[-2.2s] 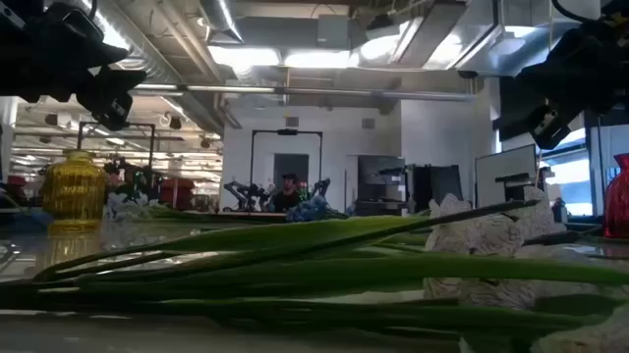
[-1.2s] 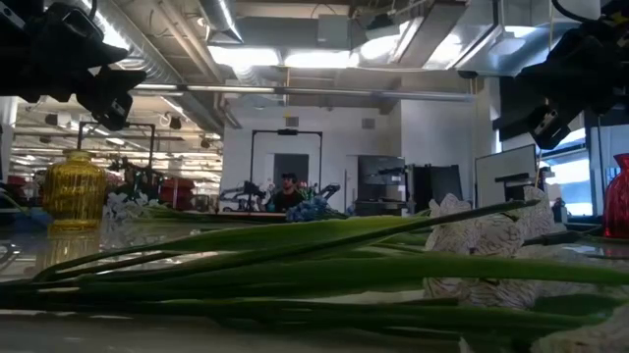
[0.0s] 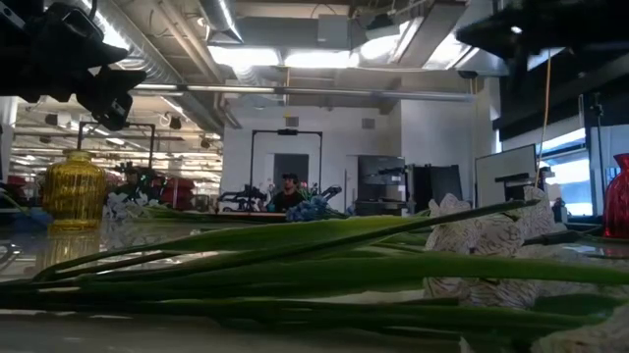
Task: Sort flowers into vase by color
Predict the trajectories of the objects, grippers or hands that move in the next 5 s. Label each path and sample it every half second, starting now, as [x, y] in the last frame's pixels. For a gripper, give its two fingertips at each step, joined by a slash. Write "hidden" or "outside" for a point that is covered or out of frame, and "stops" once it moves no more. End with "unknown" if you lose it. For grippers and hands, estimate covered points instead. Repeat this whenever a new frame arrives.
blue flower bunch: [326, 213] [326, 213] [326, 213] [326, 213] [318, 181] [305, 132] hidden hidden hidden hidden hidden
robot's left gripper: [143, 77]/[126, 58] [143, 77]/[126, 58] [143, 77]/[126, 58] [145, 77]/[128, 59] outside outside outside outside outside outside outside
robot's right gripper: [452, 31]/[452, 33] [380, 17]/[381, 20] [336, 152]/[358, 159] [351, 223]/[370, 223] [355, 225]/[357, 225] [288, 41]/[289, 43] outside outside outside outside outside

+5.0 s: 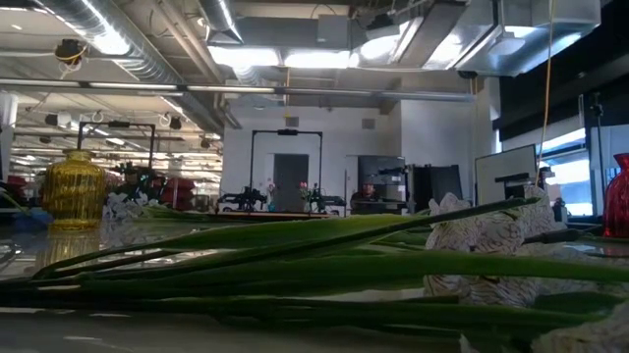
blue flower bunch: hidden hidden hidden [467, 31] [433, 29] [486, 24] [529, 29] [530, 37] [530, 45] [529, 53] [522, 66]
red glass vase: [619, 198] [619, 198] [619, 198] [619, 198] [619, 198] [619, 198] [615, 198] [594, 196] [574, 194] [556, 193] [552, 193]
robot's right gripper: outside outside outside [428, 26]/[429, 27] [401, 43]/[402, 44] [479, 24]/[480, 24] [525, 50]/[525, 50] [547, 83]/[549, 84] [518, 75]/[519, 76] [496, 79]/[497, 80] [494, 91]/[502, 95]

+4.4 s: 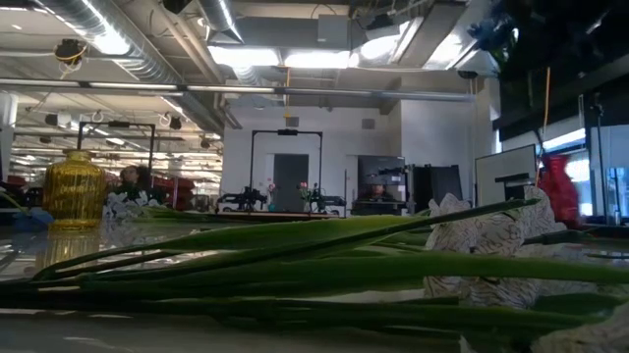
blue flower bunch: [531, 51] [523, 63] [516, 76] [509, 83] [504, 83] stops
blue flower bunch: [20, 214] [20, 214] [20, 214] [20, 214] [20, 214] [20, 214] [14, 210] [95, 155] [310, 24] [358, 27] [377, 25]
robot's left gripper: outside outside [283, 7]/outside [262, 52]/[264, 44] outside outside outside outside/[2, 226] [295, 28]/[296, 26] outside outside
robot's right gripper: [499, 76]/[501, 76] [495, 92]/[500, 94] [503, 75]/[515, 87] [514, 45]/[524, 58] [519, 26]/[527, 40] [523, 25]/[525, 36] [554, 12]/[547, 31] outside outside outside outside

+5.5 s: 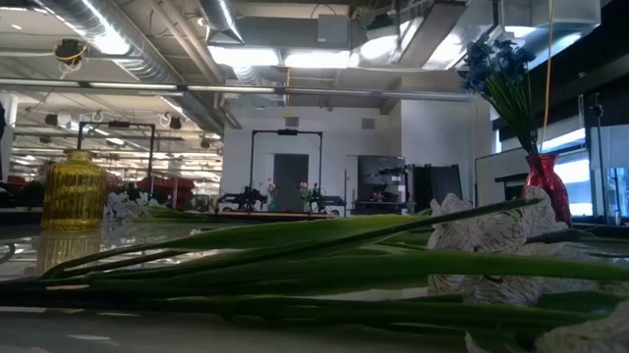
blue flower bunch: [397, 22] [494, 18] [531, 34] [527, 47] [534, 54] [553, 68] [552, 75] stops
red tulip with leaves: [398, 233] [398, 233] [398, 233] [398, 233] [398, 233] [398, 233] [398, 233] [398, 233] [394, 227] [363, 159] [316, 34]
robot's left gripper: outside outside outside outside outside [322, 58]/[332, 44] [330, 116]/[339, 106] [333, 200]/[336, 199] [337, 250]/[338, 252] [329, 149]/[329, 149] outside
robot's right gripper: outside outside outside [503, 24]/[503, 26] [513, 26]/[512, 40] [544, 38]/[542, 56] [570, 8]/[562, 34] outside outside outside outside

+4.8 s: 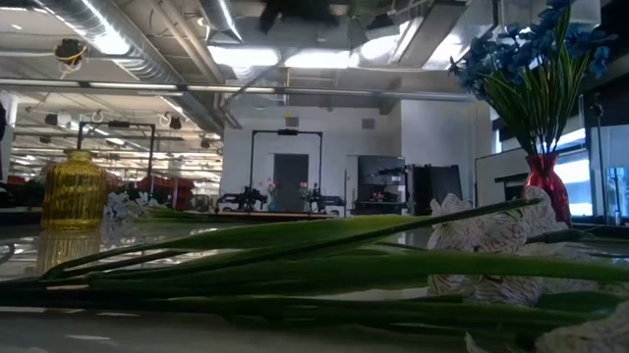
blue flower bunch: [503, 83] [503, 83] [503, 83] [503, 83] [503, 83] [514, 84] [538, 86] [554, 88] [543, 86] [546, 87] [550, 88]
blue flower bunch: [552, 75] [552, 75] [552, 75] [552, 75] [552, 75] [556, 75] [566, 75] [575, 78] [567, 75] [570, 74] [578, 70]
red glass vase: [546, 193] [546, 193] [546, 193] [546, 193] [546, 193] [549, 194] [559, 196] [571, 198] stops
red tulip with leaves: [316, 34] hidden hidden hidden [509, 31] [506, 36] [505, 44] [509, 56] [515, 52] [523, 58] [530, 73]
robot's left gripper: [337, 23]/[337, 22] outside outside outside outside outside outside outside outside outside outside
robot's right gripper: outside outside outside outside outside outside [472, 29]/[473, 29] [467, 25]/[468, 25] [476, 18]/[477, 19] [499, 47]/[500, 47] [494, 38]/[511, 44]

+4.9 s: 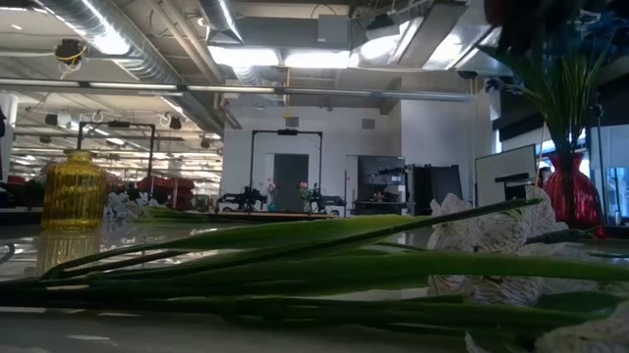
dark red flower stem: hidden hidden hidden hidden hidden hidden hidden [486, 201] [439, 87] hidden hidden
robot's left gripper: outside outside outside outside outside [251, 29]/[251, 13] [265, 36]/[267, 22] [246, 14]/outside outside outside outside
robot's right gripper: [498, 49]/[511, 53] outside outside [450, 89]/[476, 88] [483, 162]/[512, 154] [497, 208]/[525, 202] [522, 224]/[536, 221] [509, 213]/[511, 212] [415, 107]/[415, 107] outside outside

